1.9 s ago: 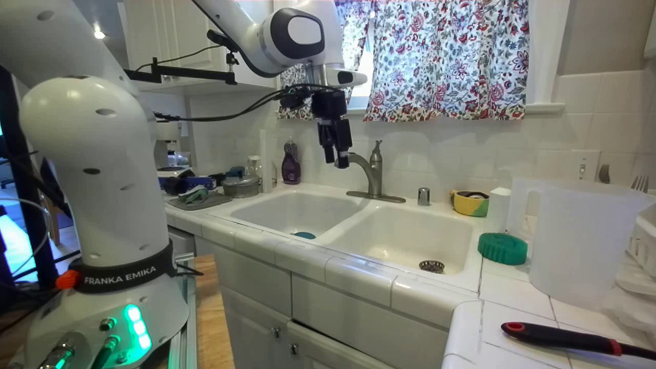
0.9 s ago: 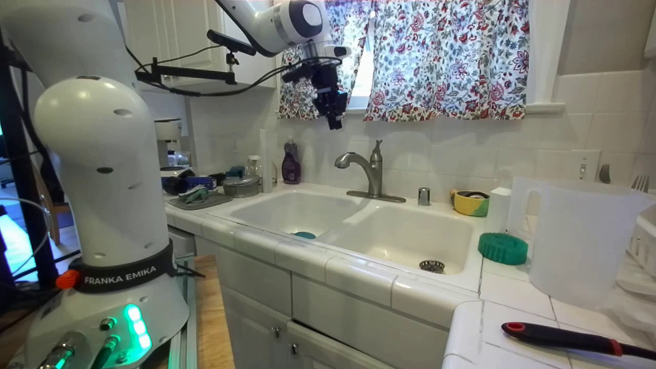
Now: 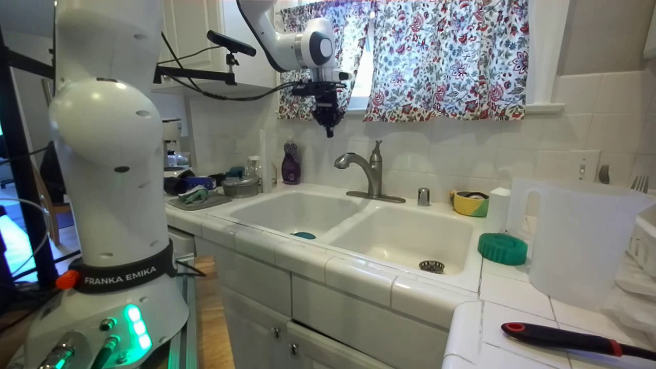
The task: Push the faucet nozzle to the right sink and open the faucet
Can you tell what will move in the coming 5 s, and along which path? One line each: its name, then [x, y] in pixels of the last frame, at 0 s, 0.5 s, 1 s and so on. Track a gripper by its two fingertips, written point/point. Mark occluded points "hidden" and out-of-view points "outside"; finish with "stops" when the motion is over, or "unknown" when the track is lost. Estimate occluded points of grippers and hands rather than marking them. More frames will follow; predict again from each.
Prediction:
metal faucet spout: [355, 162] [355, 162] [355, 162] [356, 162] [359, 162] [370, 163] [381, 164] stops
gripper: [331, 136]/[331, 136] [332, 141]/[332, 141] [337, 153]/[337, 153] [341, 158]/[341, 158] [346, 159]/[346, 159] [363, 160]/[363, 160] [380, 158]/[380, 158] [374, 153]/[374, 153] [369, 134]/[369, 133] [373, 133]/[373, 133] [374, 136]/[374, 136]

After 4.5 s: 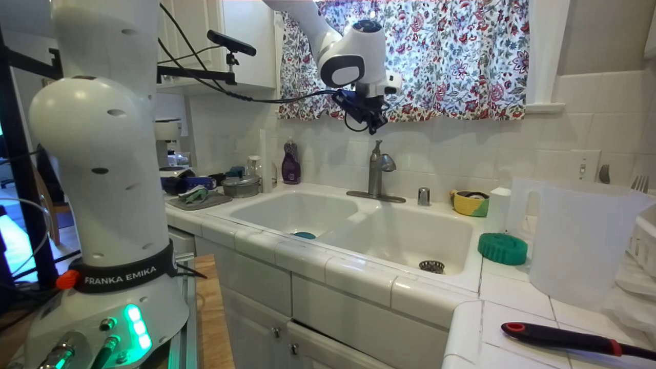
gripper: [373, 133]/[373, 133] [374, 136]/[374, 136] [380, 142]/[380, 142] [377, 143]/[377, 143] [380, 145]/[380, 145] [383, 145]/[383, 145] [382, 145]/[382, 145] [380, 140]/[379, 140] [384, 141]/[384, 141] [390, 140]/[387, 137] [384, 145]/[373, 134]

